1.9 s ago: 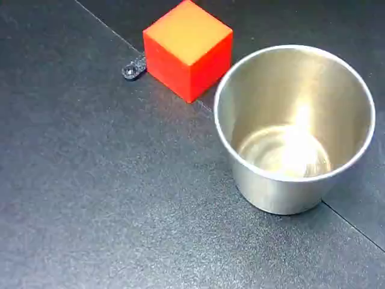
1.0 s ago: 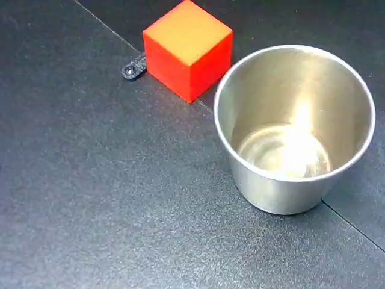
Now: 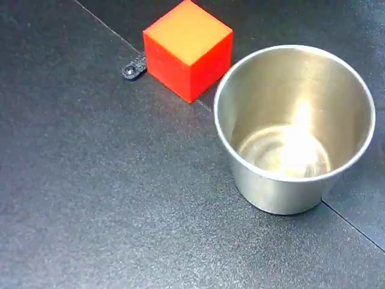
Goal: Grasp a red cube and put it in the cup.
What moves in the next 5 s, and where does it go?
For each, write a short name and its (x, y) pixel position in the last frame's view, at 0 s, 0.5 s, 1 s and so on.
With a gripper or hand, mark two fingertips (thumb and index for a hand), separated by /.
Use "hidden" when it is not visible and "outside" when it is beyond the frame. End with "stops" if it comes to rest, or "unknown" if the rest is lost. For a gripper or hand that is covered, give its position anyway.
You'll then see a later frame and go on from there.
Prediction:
red cube: (188, 51) (188, 51) (188, 51) (188, 51) (188, 51) (188, 51) (187, 51) (189, 49) hidden hidden (266, 0)
green robot gripper: outside outside outside (141, 13)/(232, 2) (131, 64)/(225, 12) (142, 92)/(225, 39) (127, 98)/(211, 47) (155, 83)/(211, 46) outside outside outside

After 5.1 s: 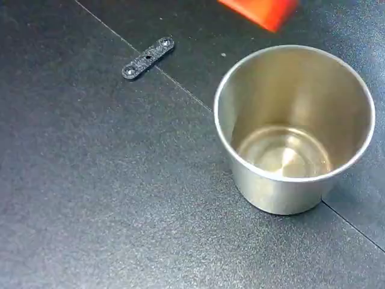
red cube: (266, 0) (328, 33) (328, 51) (327, 61) (325, 72) (318, 85) (298, 108) (283, 125) stops
stainless steel cup: (292, 128) (292, 128) (292, 128) (293, 127) (293, 127) (292, 125) (288, 119) (285, 115) stops
green robot gripper: outside (316, 62)/(345, 25) (316, 87)/(342, 45) (313, 100)/(339, 56) (310, 113)/(337, 67) (309, 116)/(338, 66) (310, 96)/(346, 38) outside outside outside outside

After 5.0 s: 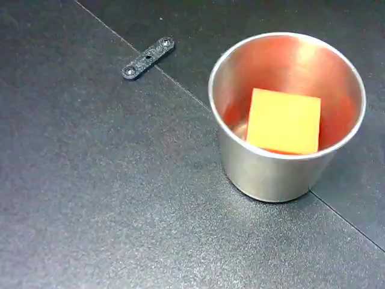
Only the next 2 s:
red cube: (283, 125) (283, 125) (285, 126) (297, 132) (306, 135)
stainless steel cup: (285, 115) (285, 115) (287, 116) (298, 121) (308, 125)
human hand: outside outside (273, 14)/(371, 49) (234, 62)/(348, 169) (286, 75)/(346, 128)

